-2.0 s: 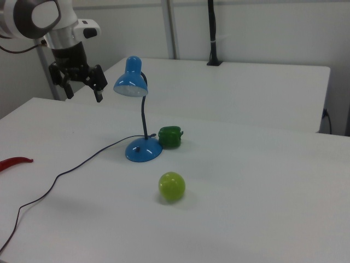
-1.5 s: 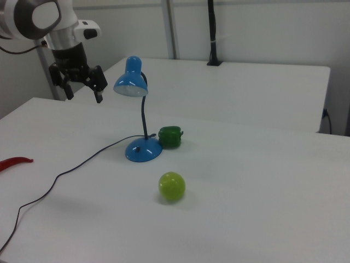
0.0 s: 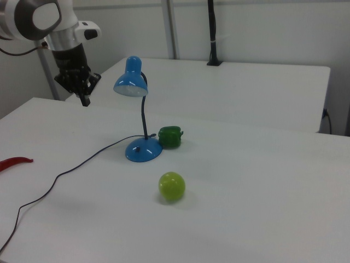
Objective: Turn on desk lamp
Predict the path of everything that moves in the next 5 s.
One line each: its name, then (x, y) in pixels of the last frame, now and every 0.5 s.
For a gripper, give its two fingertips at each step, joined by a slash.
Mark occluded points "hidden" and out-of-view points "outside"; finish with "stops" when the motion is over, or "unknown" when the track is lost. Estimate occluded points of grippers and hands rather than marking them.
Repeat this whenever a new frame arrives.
gripper: (88, 104)/(88, 104) (85, 107)/(84, 107) (83, 122)/(83, 122) (95, 136)/(95, 136) (110, 142)/(109, 142) (121, 142)/(120, 142) (129, 139)/(128, 139) (133, 143)/(133, 143) (139, 145)/(139, 145) stops

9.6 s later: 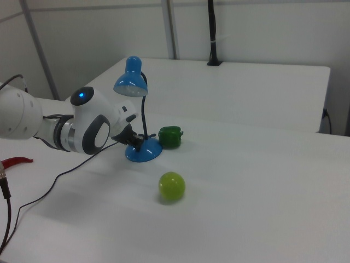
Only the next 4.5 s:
gripper: (139, 147)/(139, 147) (139, 148)/(139, 148) (140, 146)/(140, 146) (140, 146)/(140, 146) (140, 146)/(140, 146) (142, 144)/(142, 144) (136, 144)/(136, 144) (120, 145)/(104, 143) (92, 126)/(70, 121) (81, 114)/(58, 109)

